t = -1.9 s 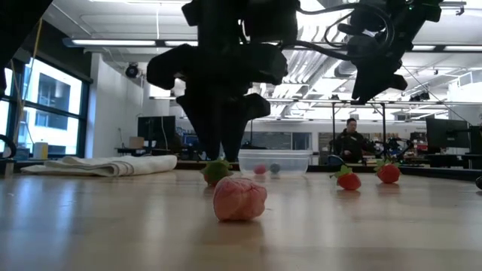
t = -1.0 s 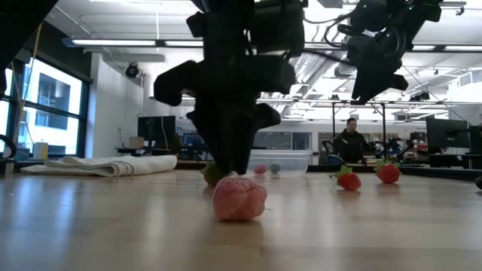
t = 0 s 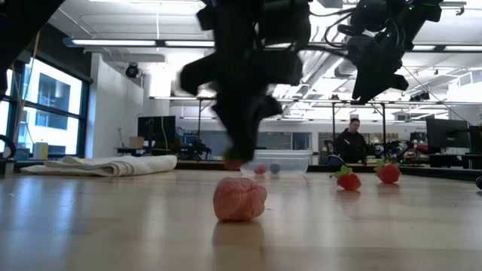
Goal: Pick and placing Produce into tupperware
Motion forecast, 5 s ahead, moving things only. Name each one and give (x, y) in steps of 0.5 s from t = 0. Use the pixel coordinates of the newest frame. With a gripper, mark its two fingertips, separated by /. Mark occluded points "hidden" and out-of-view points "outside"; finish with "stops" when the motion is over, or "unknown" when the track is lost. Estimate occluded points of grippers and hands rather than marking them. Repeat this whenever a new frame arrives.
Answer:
red strawberry with green leaves: (234, 158) (248, 135) (256, 134) (256, 152) (256, 164) stops
robot's left gripper: (249, 158)/(249, 158) (278, 101)/(278, 101) (273, 136)/(273, 136) (269, 142)/(269, 142) (267, 141)/(273, 140) (258, 125)/(265, 123) (248, 122)/(252, 120) (249, 112)/(253, 110) stops
robot's right gripper: (354, 100)/(359, 104) (354, 100)/(359, 104) (353, 100)/(358, 104) (353, 99)/(358, 104) (357, 101)/(362, 105) (384, 103)/(390, 108) (391, 138)/(401, 144) (392, 163)/(407, 171) (379, 160)/(395, 168) (381, 162)/(399, 170) (373, 170)/(388, 176)

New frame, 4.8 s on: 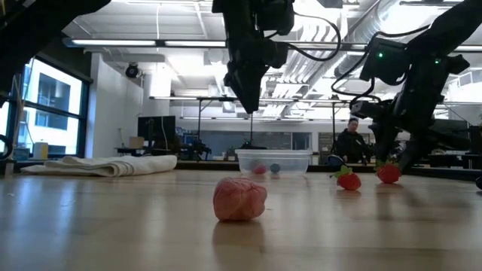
red strawberry with green leaves: (388, 172) (393, 172) (355, 141) (317, 119) (294, 131) (279, 150) (282, 167) stops
robot's left gripper: (250, 112)/(254, 110) (250, 112)/(254, 110) (244, 111)/(247, 109) (227, 57)/(231, 53) (224, 52)/(228, 49) (223, 52)/(228, 49) (225, 52)/(229, 49) (256, 67)/(256, 62) (257, 84)/(254, 80) stops
robot's right gripper: (379, 168)/(396, 175) (378, 173)/(383, 175) (341, 141)/(341, 141) (310, 112)/(310, 112) (271, 135)/(271, 135) (267, 141)/(270, 143) (286, 120)/(293, 124) (353, 73)/(360, 77) (440, 67)/(443, 70) outside outside

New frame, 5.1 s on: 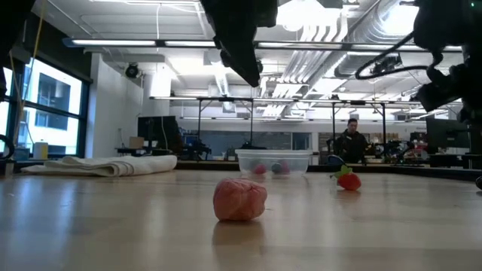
dark red cherry: (480, 183) (480, 183) (475, 181) (451, 181) (427, 180) (407, 179) (407, 179) (406, 179) (406, 179) (370, 159) (312, 107)
robot's left gripper: (256, 86)/(256, 80) (255, 86)/(257, 81) (255, 86)/(257, 81) (255, 86)/(257, 82) (254, 87)/(256, 82) (254, 87)/(256, 82) (254, 87)/(256, 81) (253, 87)/(254, 82) (251, 87)/(252, 83) (251, 88)/(252, 83) (234, 49)/(235, 45)
robot's right gripper: outside outside outside outside (460, 184)/(460, 184) (427, 160)/(427, 160) (431, 156)/(432, 158) (423, 178)/(434, 183) (429, 192)/(436, 193) (398, 170)/(398, 170) (326, 116)/(326, 116)

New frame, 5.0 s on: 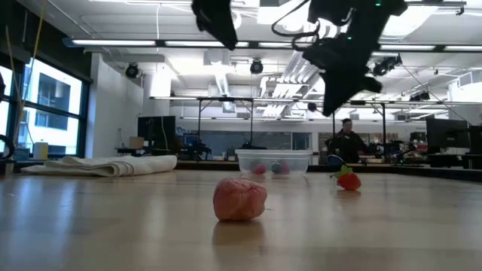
dark red cherry: (312, 107) (285, 111) (264, 138) (264, 170) stops
robot's left gripper: (234, 49)/(235, 45) (214, 31)/(218, 27) (214, 32)/(219, 28) (213, 33)/(218, 29) (213, 33)/(218, 29) (213, 33)/(218, 29) (213, 33)/(218, 29) (208, 47)/(211, 43) stops
robot's right gripper: (326, 116)/(326, 116) (294, 120)/(294, 120) (275, 146)/(275, 146) (279, 136)/(283, 137) (289, 142)/(291, 143) (295, 157)/(296, 157) (302, 150)/(302, 150) (321, 117)/(323, 119) (329, 128)/(340, 134) (324, 161)/(338, 166) (337, 181)/(346, 183)

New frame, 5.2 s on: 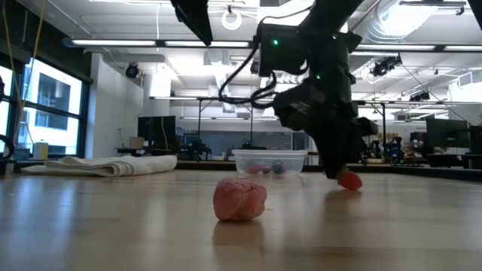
red strawberry with green leaves: (349, 179) (318, 154) (287, 129) (288, 148) (288, 167) stops
robot's left gripper: (209, 45)/(210, 42) (208, 42)/(210, 39) (208, 39)/(212, 35) (208, 39)/(213, 35) (208, 39)/(213, 35) (210, 38)/(214, 34) (224, 30)/(226, 24) stops
robot's right gripper: (335, 178)/(336, 178) (290, 125)/(290, 125) (282, 124)/(282, 124) (282, 143)/(282, 143) (282, 140)/(287, 142) (328, 76)/(336, 81) (423, 48)/(435, 54) outside outside outside outside

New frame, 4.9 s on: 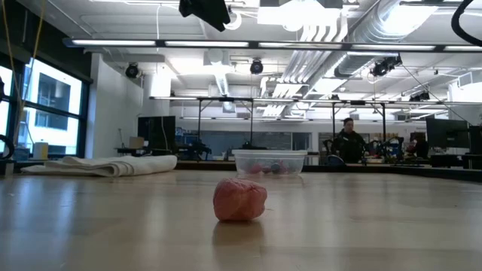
red strawberry: hidden hidden hidden hidden (331, 72) (302, 73) (277, 116) (268, 144) (266, 159) stops
robot's left gripper: (224, 30)/(228, 24) (224, 30)/(228, 24) (225, 29)/(229, 23) (225, 29)/(229, 23) (225, 29)/(229, 23) (217, 34)/(221, 29) (213, 36)/(219, 31) (213, 37)/(219, 31) (214, 39)/(217, 33) (228, 77)/(229, 69) (227, 71)/(221, 59)
robot's right gripper: outside outside outside outside (423, 119)/(423, 119) (313, 78)/(313, 78) (281, 130)/(281, 130) (275, 149)/(276, 150) (272, 123)/(276, 127) (300, 45)/(305, 48) (317, 30)/(323, 34)

